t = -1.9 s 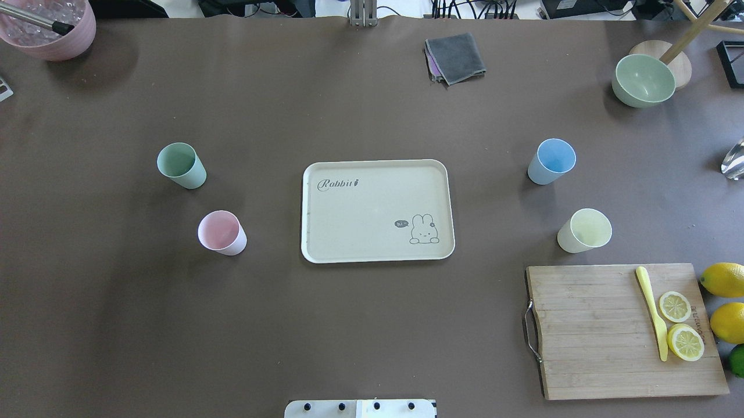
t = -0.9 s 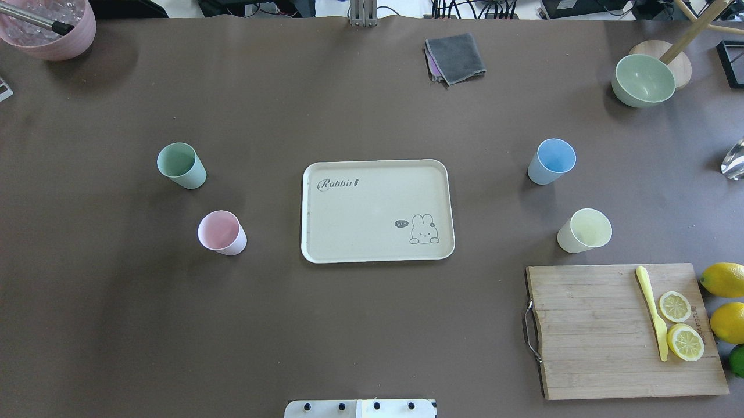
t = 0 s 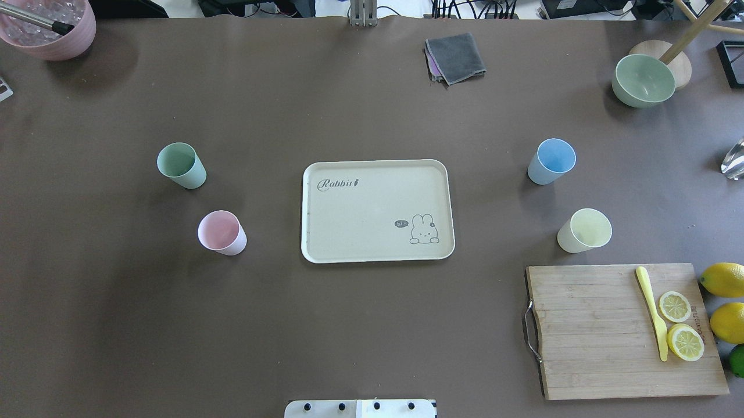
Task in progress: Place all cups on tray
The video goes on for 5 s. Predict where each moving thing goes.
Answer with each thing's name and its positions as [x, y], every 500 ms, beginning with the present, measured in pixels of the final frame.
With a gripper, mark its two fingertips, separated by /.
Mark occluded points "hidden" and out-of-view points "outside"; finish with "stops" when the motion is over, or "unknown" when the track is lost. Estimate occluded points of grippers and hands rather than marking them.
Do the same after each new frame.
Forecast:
pale yellow cup: [585, 230] [585, 230] [585, 230] [585, 230] [585, 230] [585, 230] [578, 222] [571, 212] [556, 199] [517, 188] [478, 191]
robot's left gripper: outside outside outside [9, 163]/[58, 155] [85, 184]/[132, 174] [101, 188]/[147, 177] [104, 187]/[150, 176] [134, 190]/[179, 181] [161, 213]/[205, 206] [177, 235]/[219, 231] [204, 239]/[214, 239]
robot's right gripper: outside [731, 149]/outside [706, 143]/outside [659, 146]/[706, 150] [619, 168]/[666, 172] [585, 219]/[629, 219] [579, 234]/[608, 233] [581, 222]/[583, 222] [570, 202]/[572, 202] [532, 189]/[534, 189] [485, 198]/[486, 198]

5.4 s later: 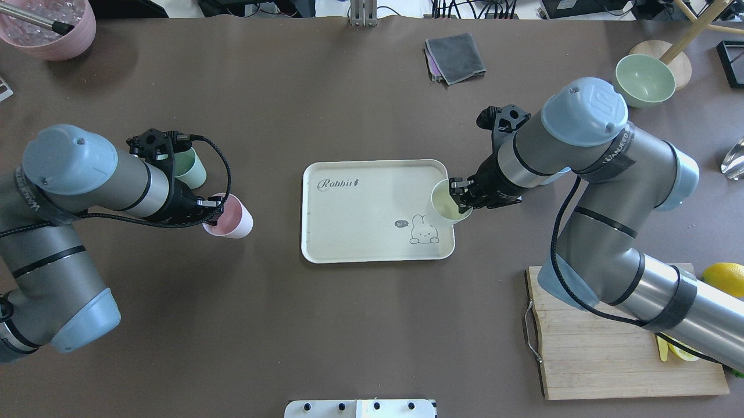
pale yellow cup: [450, 201] [428, 208] [423, 213] stops
pink cup: [228, 216] [254, 194] [287, 192] [317, 210] [330, 219] [334, 226] stops
robot's left gripper: [213, 219]/[214, 219] [239, 190]/[240, 190] [269, 192]/[271, 192] [302, 217]/[303, 216] [314, 224]/[315, 223] [318, 233]/[320, 232] [307, 224]/[335, 220] [268, 183]/[314, 176] [233, 149]/[280, 143] [199, 121]/[245, 119] [144, 102]/[190, 108]
robot's right gripper: [461, 207]/[462, 207] [437, 213]/[439, 213] [432, 216]/[443, 217] [423, 182]/[462, 190] [461, 139]/[505, 149] [508, 111]/[554, 117] [555, 100]/[601, 102] [565, 118]/[608, 118] [554, 149]/[595, 149] [557, 161]/[579, 161] [563, 156]/[564, 156]

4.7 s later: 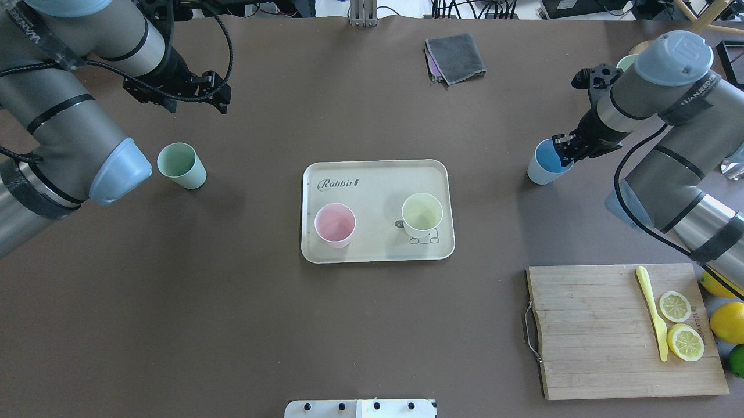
blue cup: [551, 161] [547, 142] [540, 117] [529, 102] [517, 94] [504, 94] [479, 100] [452, 126] [428, 154] [416, 161] [416, 162]
green cup: [181, 165] [181, 165] [181, 165] [181, 165] [181, 165] [184, 164] [201, 154] [254, 132] [305, 150] [329, 167] [329, 170]
robot's left gripper: [176, 108]/[223, 110] [128, 105]/[173, 112] [129, 116]/[171, 123] [128, 133]/[168, 139] [140, 145]/[179, 149] [158, 160]/[186, 163] [186, 153]/[188, 153] [236, 131]/[238, 131] [292, 154]/[294, 154] [314, 171]/[316, 170] [324, 188]/[326, 187]
robot's right gripper: [562, 162]/[568, 162] [565, 144]/[566, 144] [555, 118]/[556, 118] [546, 104]/[547, 104] [532, 97]/[533, 98] [518, 97]/[520, 98] [494, 104]/[496, 105] [467, 128]/[469, 128] [443, 156]/[445, 156] [431, 163]/[432, 163] [425, 156]/[433, 157]

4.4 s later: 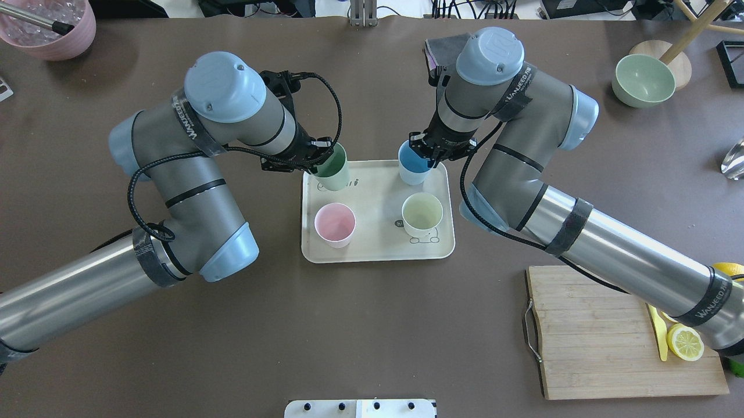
robot's left gripper: [311, 168]/[313, 167] [324, 186]/[325, 185] [321, 188]/[323, 187] [303, 170]/[320, 167] [240, 132]/[286, 127] [123, 104]/[170, 102] [17, 113]/[66, 112] outside outside outside outside
robot's right gripper: [432, 163]/[433, 163] [427, 159]/[431, 159] [416, 137]/[449, 142] [422, 120]/[465, 129] [473, 107]/[518, 115] [559, 107]/[606, 109] [613, 109]/[661, 113] [687, 111]/[737, 112] outside outside outside

